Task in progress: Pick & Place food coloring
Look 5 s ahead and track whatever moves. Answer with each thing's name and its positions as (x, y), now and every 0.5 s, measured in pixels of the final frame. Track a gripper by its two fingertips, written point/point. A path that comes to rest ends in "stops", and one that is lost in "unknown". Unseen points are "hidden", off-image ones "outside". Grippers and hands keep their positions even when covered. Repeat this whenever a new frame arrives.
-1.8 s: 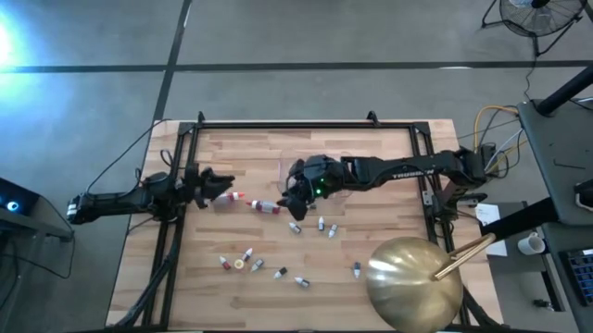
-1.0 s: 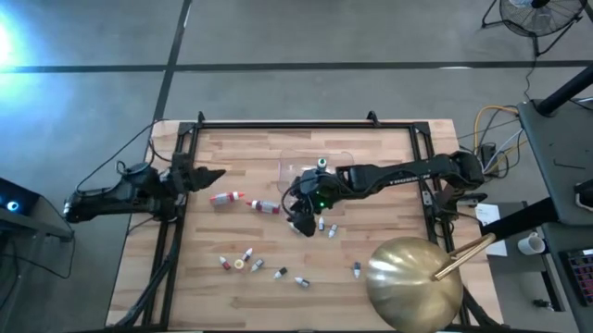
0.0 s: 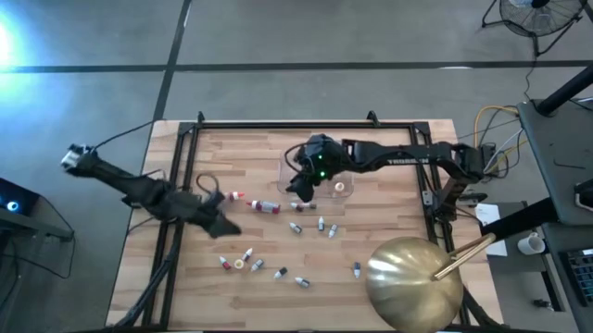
orange food coloring bottle: (239, 265) (239, 265) (239, 265) (239, 265) hidden hidden hidden hidden (271, 161) (281, 162) (291, 163)
robot's left gripper: (238, 228)/(240, 231) (219, 254)/(220, 263) (234, 253)/(233, 263) (237, 261)/(237, 271) (242, 263)/(241, 273) (246, 262)/(245, 272) (239, 253)/(239, 259) (237, 184)/(240, 188) (273, 155)/(275, 160) (295, 157)/(296, 161) (296, 159)/(298, 164)
robot's right gripper: (286, 192)/(290, 185) (289, 178)/(295, 171) (290, 174)/(295, 168) (290, 177)/(295, 170) (290, 177)/(295, 170) (292, 180)/(298, 173) (293, 177)/(298, 170) (302, 148)/(308, 140) (311, 139)/(317, 132) (312, 147)/(319, 141) (313, 148)/(320, 141)

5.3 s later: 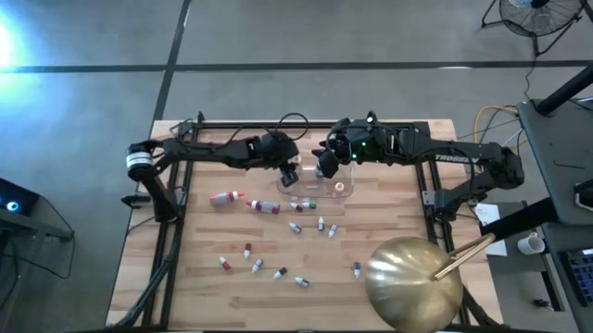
large red food coloring bottle: (226, 198) (226, 198) (226, 198) (226, 199) (227, 200) (231, 199) (238, 196) (245, 192) (245, 196) (244, 198) (245, 189)
robot's left gripper: (294, 154)/(297, 161) (259, 165)/(260, 175) (237, 187)/(240, 195) (238, 189)/(240, 197) (238, 193)/(239, 200) (244, 188)/(246, 191) (245, 160)/(249, 164) (242, 180)/(244, 182) (248, 186)/(252, 189) (255, 190)/(259, 195) (255, 184)/(257, 187)

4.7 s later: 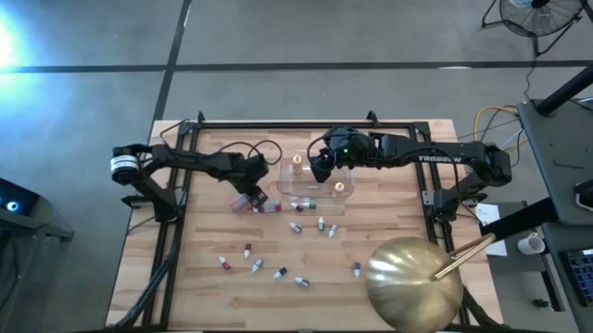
large red food coloring bottle: (244, 199) (246, 182) (249, 170) hidden hidden (246, 183) (247, 183) (247, 183) (248, 182) stops
robot's left gripper: (255, 190)/(259, 194) (258, 167)/(261, 170) (255, 160)/(259, 163) (255, 161)/(255, 161) (263, 165)/(265, 167) (239, 167)/(242, 174) (235, 176)/(237, 183) (242, 178)/(244, 184) (243, 175)/(246, 181) stops
robot's right gripper: (312, 159)/(319, 152) (312, 157)/(320, 150) (313, 155)/(321, 148) (315, 149)/(324, 143) (316, 147)/(325, 141) (316, 148)/(325, 142) (318, 158)/(326, 151) stops

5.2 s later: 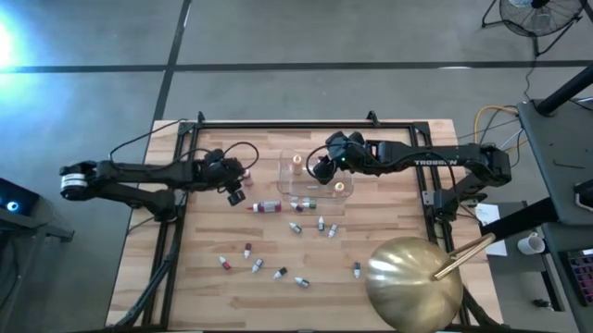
large red food coloring bottle: (246, 177) (246, 177) (246, 177) (247, 177) (247, 177) (247, 177) (248, 176) (249, 172) (261, 166) (284, 166) (290, 175)
robot's left gripper: (240, 172)/(243, 177) (232, 171)/(237, 177) (236, 170)/(241, 179) (242, 168)/(247, 177) (246, 170)/(250, 178) (244, 166)/(249, 175) (244, 166)/(249, 173) (246, 167)/(249, 171) (254, 143)/(257, 146) (285, 157)/(287, 161) (293, 168)/(295, 172)
robot's right gripper: (319, 158)/(328, 151) (319, 158)/(328, 151) (318, 156)/(326, 149) (317, 156)/(326, 150) (317, 156)/(325, 150) (317, 157)/(326, 150) (318, 158)/(326, 151) (318, 158)/(326, 151) (316, 156)/(325, 149) (321, 141)/(330, 135) (326, 149)/(335, 142)

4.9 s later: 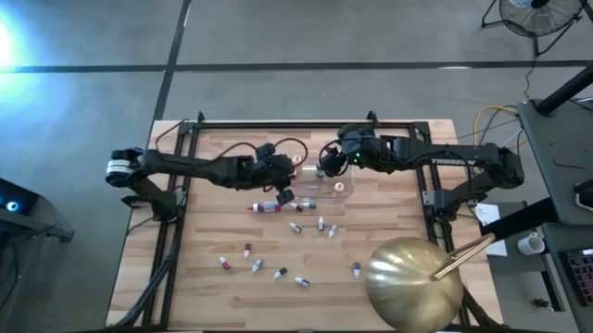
robot's left gripper: (292, 167)/(294, 172) (292, 167)/(294, 171) (288, 161)/(291, 166) (283, 162)/(286, 167) (273, 154)/(276, 160) (250, 204)/(249, 210) (251, 200)/(252, 207) (250, 187)/(253, 193) (250, 194)/(253, 199) (248, 194)/(254, 203) (255, 199)/(258, 211)

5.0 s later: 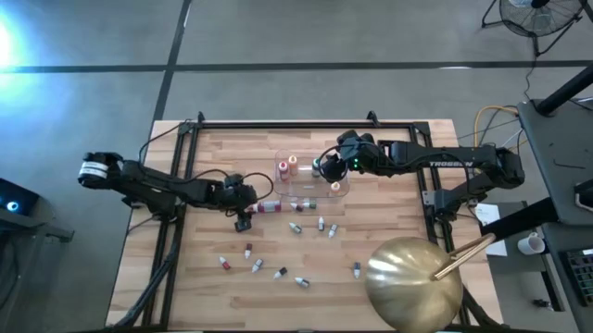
large dark pink food coloring bottle: (266, 207) (266, 207) (265, 206) (264, 203) hidden hidden hidden (205, 219) stops
robot's left gripper: (255, 199)/(258, 211) (259, 203)/(260, 216) (259, 204)/(260, 210) (252, 198)/(253, 203) (225, 217)/(227, 222) (198, 222)/(200, 227) (198, 224)/(200, 229) (199, 220)/(200, 226) (203, 213)/(204, 222) (205, 210)/(206, 220) (204, 200)/(210, 208)

